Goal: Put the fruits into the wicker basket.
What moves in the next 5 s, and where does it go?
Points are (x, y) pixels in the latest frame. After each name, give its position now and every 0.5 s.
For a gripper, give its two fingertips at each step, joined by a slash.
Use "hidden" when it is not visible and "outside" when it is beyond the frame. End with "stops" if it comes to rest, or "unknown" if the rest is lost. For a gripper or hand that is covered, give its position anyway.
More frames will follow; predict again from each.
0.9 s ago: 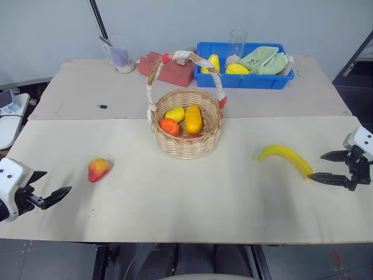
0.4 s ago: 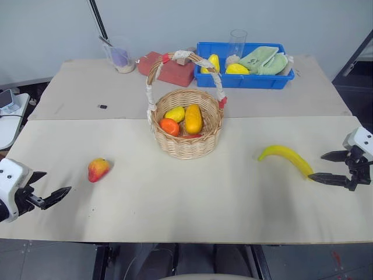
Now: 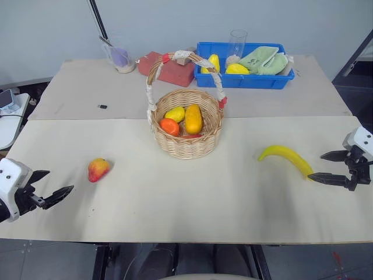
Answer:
red-yellow pear: (99, 169) (99, 169) (99, 169) (99, 169) (125, 149) (184, 125) stops
yellow banana: (288, 157) (288, 157) (288, 157) (288, 157) (288, 157) (288, 157) (289, 157) (290, 160) (236, 129) (178, 101) (198, 109)
left gripper: (50, 171)/(74, 185) (73, 160)/(94, 174) (87, 157)/(108, 167) (95, 162)/(111, 166) (120, 140)/(138, 150) (177, 89)/(196, 111) (187, 115)/(198, 144) (195, 135)/(199, 170) (159, 129)/(170, 160) (136, 124)/(154, 152) (135, 114)/(154, 141)
right gripper: (320, 156)/(307, 176) (298, 149)/(290, 171) (244, 124)/(242, 157) (223, 121)/(222, 157) (239, 125)/(236, 157) (261, 122)/(248, 150) (283, 143)/(272, 159) (302, 160)/(293, 166) (248, 129)/(239, 136) (194, 104)/(185, 110) (192, 108)/(181, 125)

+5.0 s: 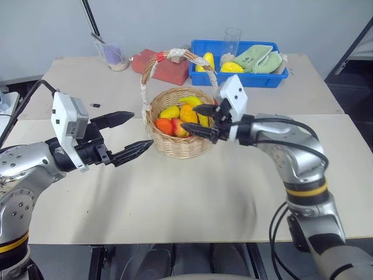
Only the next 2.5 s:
red-yellow pear: (185, 126) (185, 126) (185, 126) (205, 116) (224, 105) (238, 97)
yellow banana: (198, 109) (198, 111) (198, 111) (221, 110) (244, 108) (261, 106)
wicker basket: (186, 116) (186, 116) (180, 116) (204, 110) (228, 106) (245, 101)
orange tangerine: (169, 127) (169, 127) (163, 127) (185, 120) (207, 113) (223, 107)
yellow-orange mango: (194, 119) (194, 119) (186, 118) (208, 115) (230, 112) (245, 110)
yellow-green lemon: (175, 115) (175, 115) (167, 114) (190, 109) (214, 104) (231, 99)
left gripper: (135, 114)/(154, 141) (143, 114)/(160, 142) (147, 113)/(164, 141) (142, 118)/(160, 143) (138, 122)/(156, 145) (117, 135)/(137, 155)
right gripper: (192, 108)/(181, 125) (226, 101)/(212, 113) (214, 94)/(205, 98) (248, 98)/(233, 104) (282, 101)/(262, 110) (305, 114)/(283, 130)

